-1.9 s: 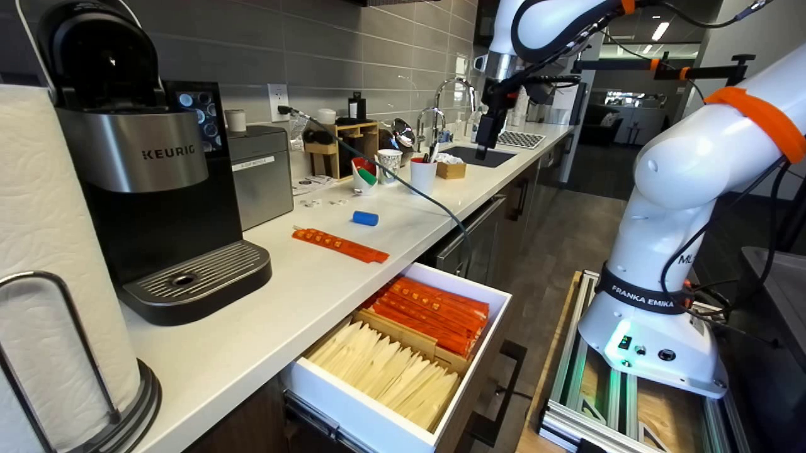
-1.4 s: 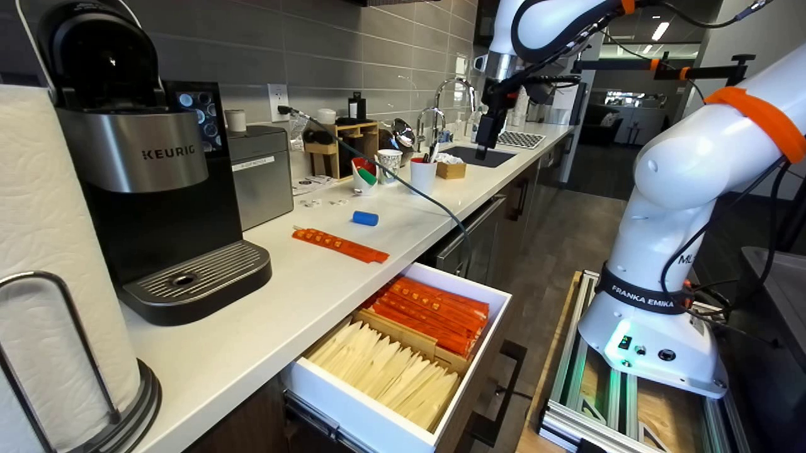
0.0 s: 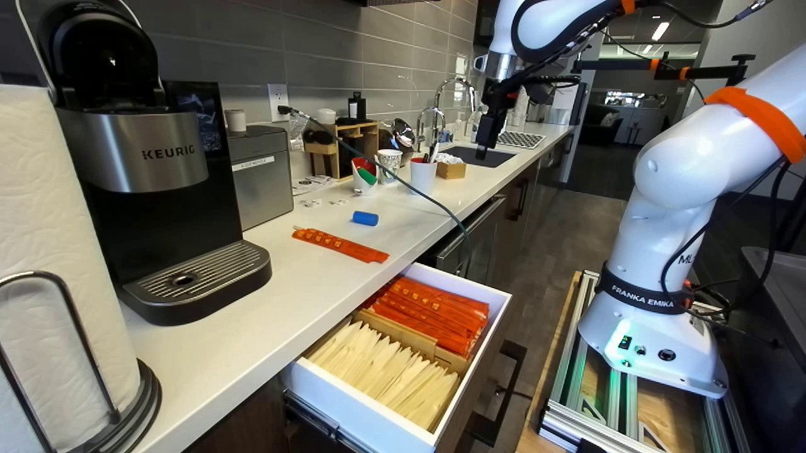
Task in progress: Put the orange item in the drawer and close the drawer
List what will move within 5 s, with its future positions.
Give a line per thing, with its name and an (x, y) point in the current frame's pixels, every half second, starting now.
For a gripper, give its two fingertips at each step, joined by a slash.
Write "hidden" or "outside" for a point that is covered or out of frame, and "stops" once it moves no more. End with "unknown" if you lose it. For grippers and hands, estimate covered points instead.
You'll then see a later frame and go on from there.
gripper: (489, 148)/(480, 160) (465, 148)/(456, 158) (415, 120)/(405, 134) (391, 108)/(372, 118) (374, 132)/(353, 143) (354, 188)/(332, 203) (364, 216)/(344, 233) (360, 221)/(335, 236) (350, 224)/(321, 235) stops

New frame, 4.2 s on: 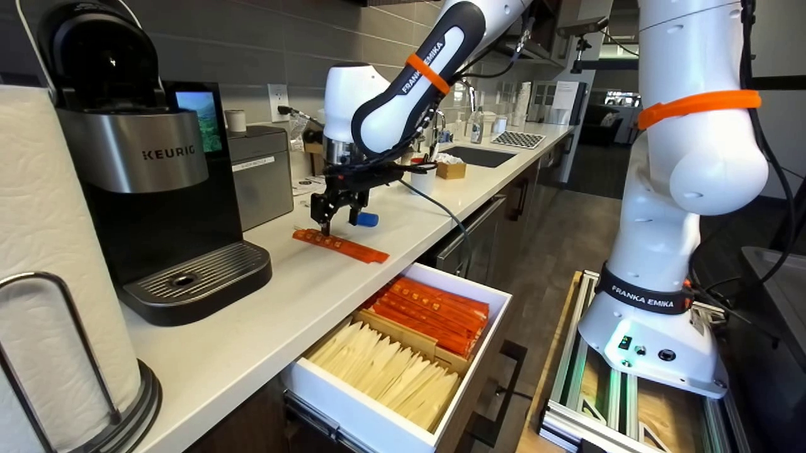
orange chopstick packet: (341, 245) (341, 245) (341, 245) (345, 242) (369, 233) (405, 234) (406, 239) (401, 240) stops
gripper: (351, 223)/(326, 233) (349, 223)/(322, 238) (347, 229)/(323, 243) (335, 240)/(327, 245) (360, 233)/(356, 235) (399, 238)/(397, 240) (399, 246)/(399, 248) (393, 243)/(393, 245) (382, 241)/(383, 244) (385, 249)/(387, 252) (396, 242)/(398, 245)

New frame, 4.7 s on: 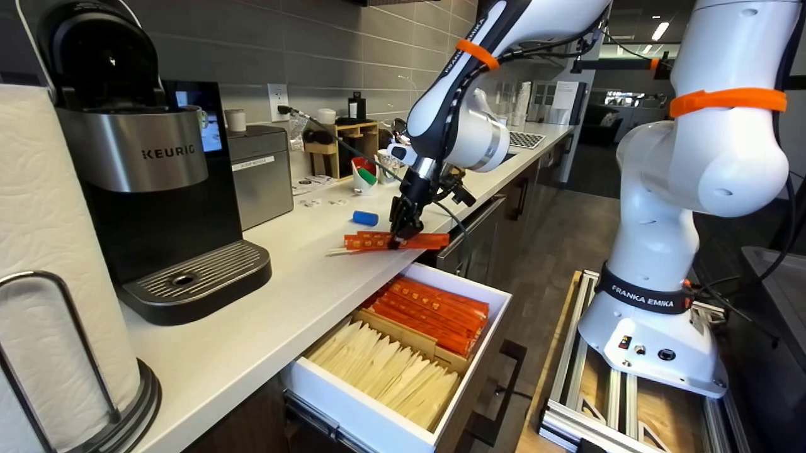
orange chopstick packet: (395, 242) (398, 234) (400, 226) (399, 221) (398, 230) (397, 242) (400, 243) (403, 243) (406, 244) (413, 256) (424, 282)
gripper: (390, 246)/(391, 249) (397, 242)/(398, 245) (394, 232)/(395, 235) (394, 224)/(396, 227) (392, 236)/(394, 239) (393, 246)/(396, 250) (395, 247)/(398, 251) (405, 251)/(408, 255) (408, 239)/(412, 244) (406, 271)/(411, 276) (426, 298)/(430, 302)

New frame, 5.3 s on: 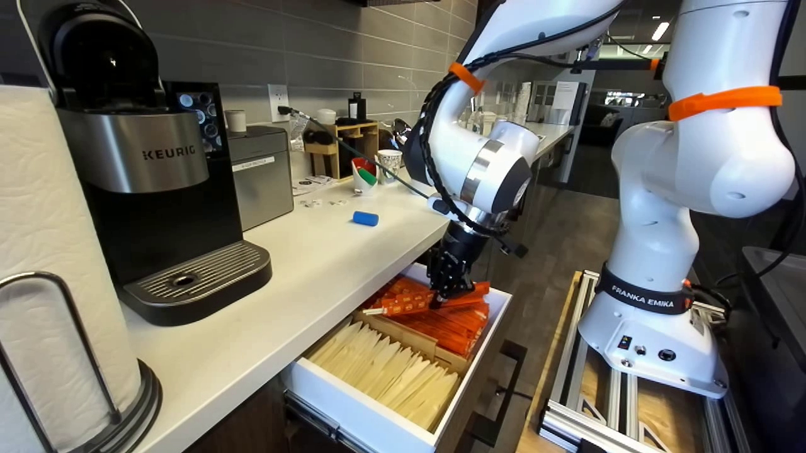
gripper: (429, 304)/(432, 308) (432, 318)/(435, 322) (428, 322)/(429, 325) (416, 312)/(417, 315) (420, 316)/(422, 320) (435, 289)/(437, 305) (420, 269)/(426, 293) (420, 233)/(426, 260) (438, 261)/(445, 289) (457, 296)/(464, 328) (460, 281)/(460, 311)

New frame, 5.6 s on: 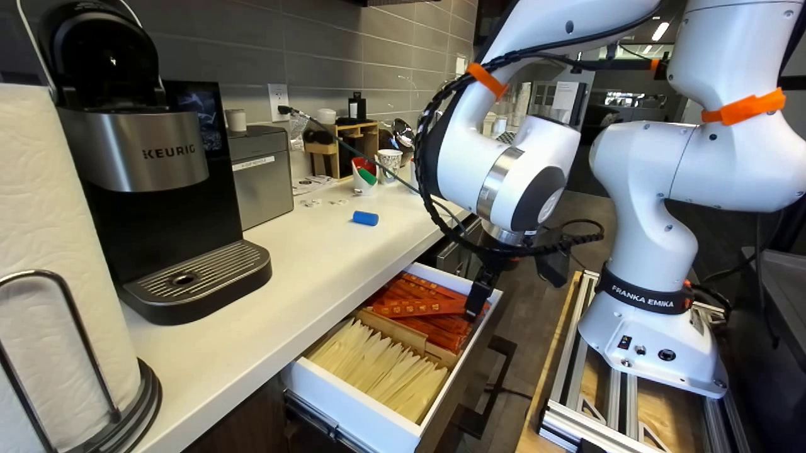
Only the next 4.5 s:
gripper: (481, 294)/(469, 321) (488, 310)/(475, 338) (482, 304)/(464, 329) (493, 292)/(468, 312) (514, 342)/(495, 372) (510, 336)/(487, 363) (480, 306)/(452, 323) (505, 336)/(485, 363) (512, 337)/(495, 367) (509, 324)/(490, 352)

